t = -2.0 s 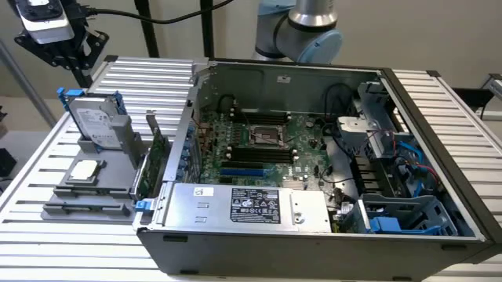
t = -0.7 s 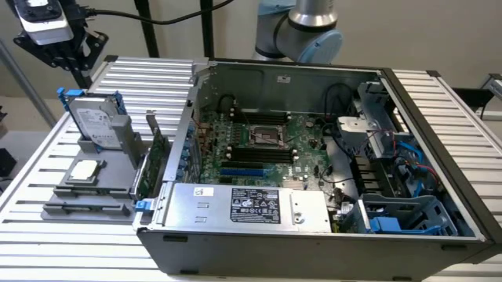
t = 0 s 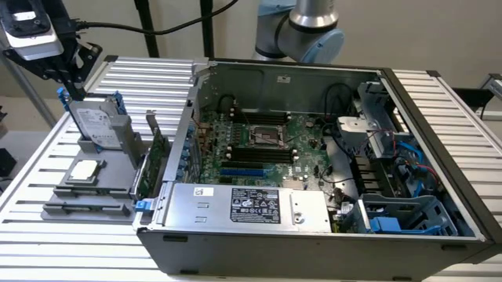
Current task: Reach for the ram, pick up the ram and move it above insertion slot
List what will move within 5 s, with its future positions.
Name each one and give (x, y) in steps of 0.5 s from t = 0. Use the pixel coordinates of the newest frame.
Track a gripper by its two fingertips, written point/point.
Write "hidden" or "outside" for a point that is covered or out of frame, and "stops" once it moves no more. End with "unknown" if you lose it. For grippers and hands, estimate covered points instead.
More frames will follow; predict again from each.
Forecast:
gripper: (81, 96)/(81, 96) (77, 107)/(76, 107) (72, 118)/(71, 118) (67, 130)/(66, 130) (61, 143)/(60, 143) (57, 150)/(57, 150) stops

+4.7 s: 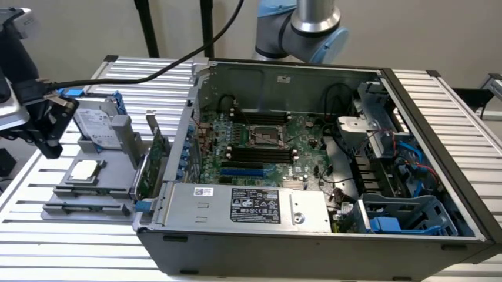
gripper: (57, 153)/(57, 153) (58, 154)/(58, 154) (59, 155)/(59, 156) (60, 157)/(60, 157) (61, 158)/(60, 158) (62, 159)/(61, 159) (63, 160)/(62, 160) (63, 161)/(63, 161) stops

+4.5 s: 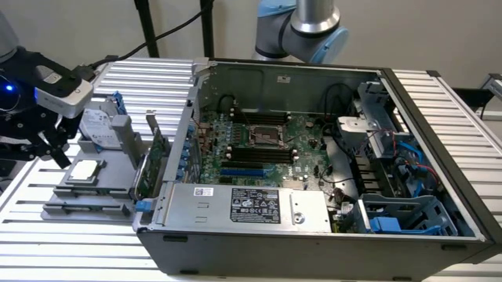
gripper: (65, 162)/(65, 163) (66, 163)/(66, 164) (67, 165)/(66, 165) (68, 165)/(67, 166) (68, 166)/(68, 167) (69, 167)/(69, 168) (69, 168)/(69, 168) (68, 169)/(68, 170) (66, 171)/(66, 172) (67, 170)/(62, 177) (70, 165)/(58, 182)

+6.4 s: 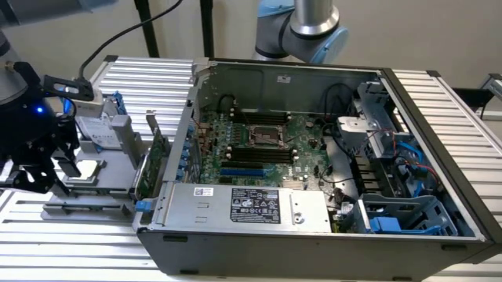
gripper: (74, 176)/(64, 193) (76, 179)/(66, 196) (77, 183)/(68, 200) (79, 186)/(70, 202) (80, 188)/(72, 205) (82, 190)/(73, 207) (84, 191)/(75, 208) (85, 194)/(77, 210) (87, 196)/(79, 213) stops

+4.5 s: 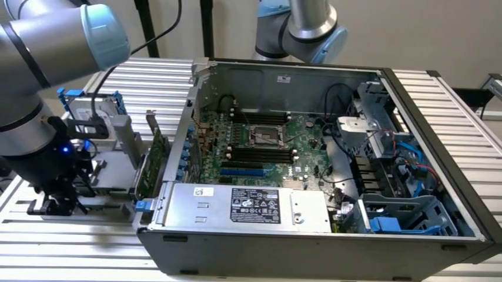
gripper: (89, 197)/(81, 213) (90, 198)/(83, 214) (91, 198)/(84, 214) (91, 202)/(86, 213) (92, 203)/(87, 214) (91, 205)/(88, 211) (90, 207)/(89, 209) (90, 207)/(89, 209) (90, 207)/(89, 209) (89, 206)/(88, 208) (86, 202)/(85, 203)

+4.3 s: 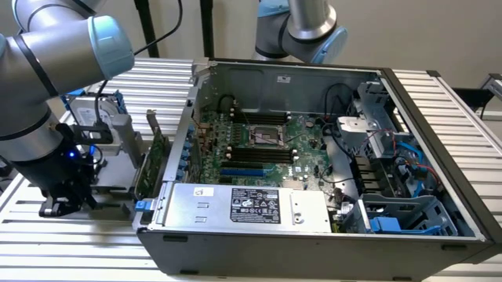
green RAM stick: (86, 206) (83, 203) (80, 197) (77, 189) (73, 181) (69, 173) (66, 165) (67, 156) (69, 147) (77, 139) (88, 130)
gripper: (89, 207)/(89, 208) (88, 204)/(87, 206) (83, 198)/(82, 200) (78, 191)/(77, 192) (75, 183)/(74, 185) (73, 175)/(72, 177) (74, 166)/(72, 168) (75, 157)/(74, 159) (77, 147)/(76, 149) (81, 136)/(80, 138) (89, 124)/(88, 126)

